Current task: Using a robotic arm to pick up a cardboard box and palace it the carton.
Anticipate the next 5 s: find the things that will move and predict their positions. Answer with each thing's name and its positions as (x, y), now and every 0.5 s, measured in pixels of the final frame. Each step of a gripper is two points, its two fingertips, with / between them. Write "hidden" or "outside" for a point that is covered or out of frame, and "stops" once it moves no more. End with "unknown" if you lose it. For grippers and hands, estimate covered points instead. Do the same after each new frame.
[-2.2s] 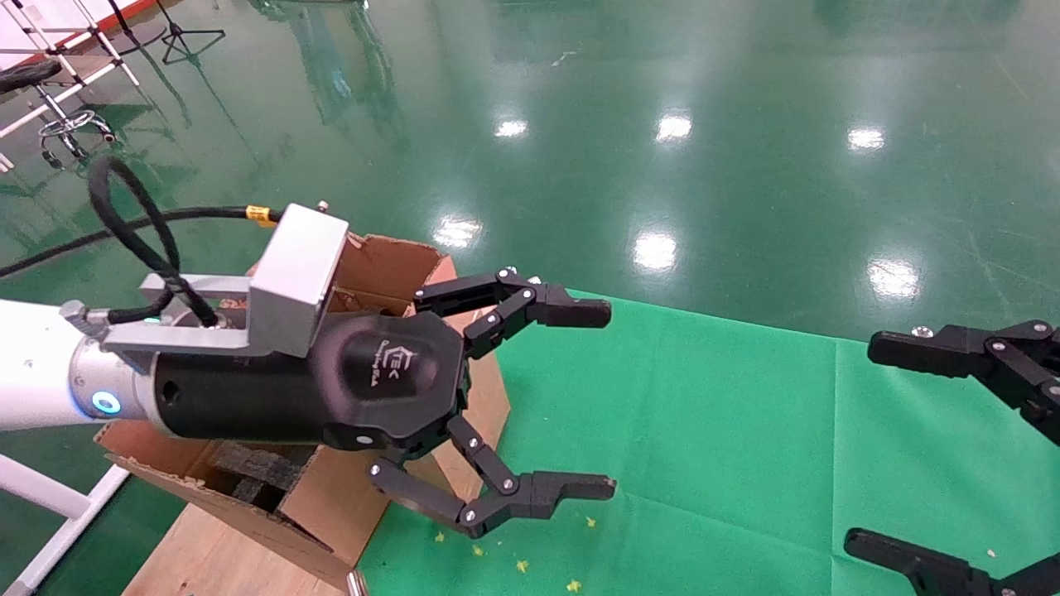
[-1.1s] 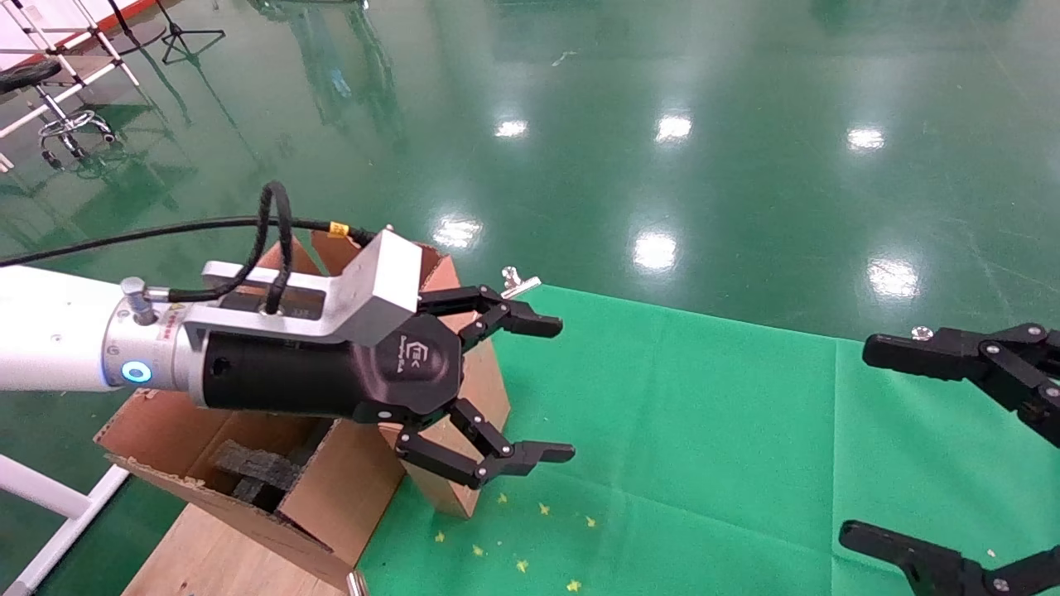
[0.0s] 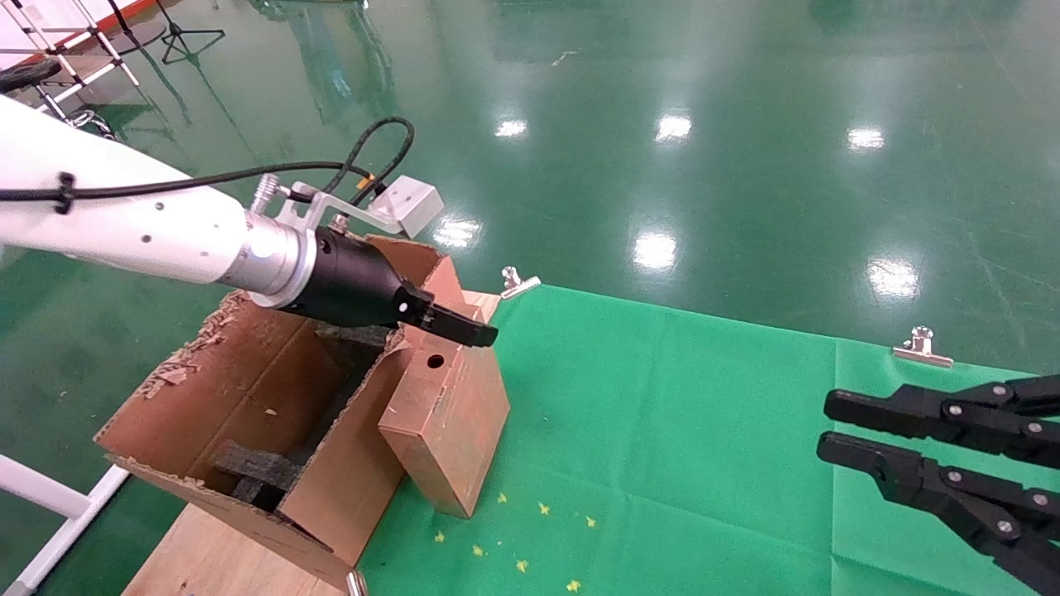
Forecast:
small brown cardboard box: (446, 402) (446, 402) (446, 402) (448, 404) (457, 382) (421, 254) (254, 269) (225, 332) (239, 360) (255, 387) (261, 396)
robot's left gripper: (495, 334)/(449, 300) (489, 372)/(441, 343) (489, 381)/(442, 351) (488, 378)/(446, 352) (488, 368)/(461, 351) (436, 238)/(421, 223) (247, 236)/(231, 221) (237, 300)/(222, 289) (232, 336)/(218, 327) (265, 377)/(252, 370) (271, 393)/(258, 387)
robot's right gripper: (981, 506)/(986, 456) (979, 485)/(980, 473) (979, 484)/(980, 474) (980, 493)/(983, 465) (989, 530)/(996, 438) (1017, 581)/(1026, 413) outside/(1041, 405) stops

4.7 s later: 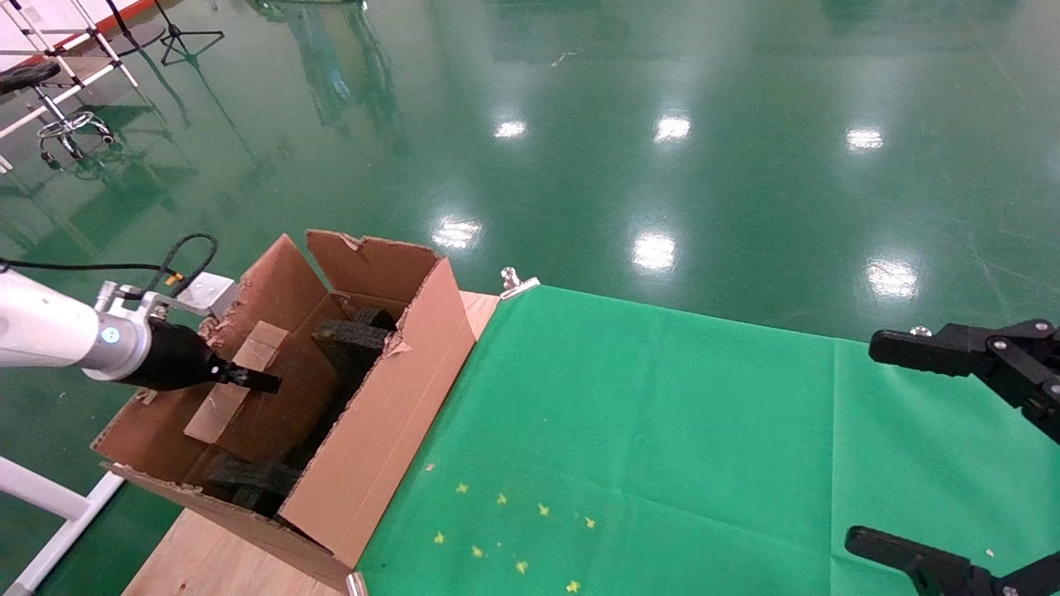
small brown cardboard box: (262, 394) (260, 397) (267, 391) (291, 381) (308, 417) stops
robot's left gripper: (271, 388)/(258, 382) (269, 394)/(256, 388) (272, 401)/(250, 391) (284, 383)/(247, 365) (333, 338)/(300, 309) (364, 321)/(335, 286) (430, 311)/(405, 266) (499, 325)/(480, 261) (565, 382)/(555, 284) (606, 484)/(608, 333) (606, 483)/(607, 333)

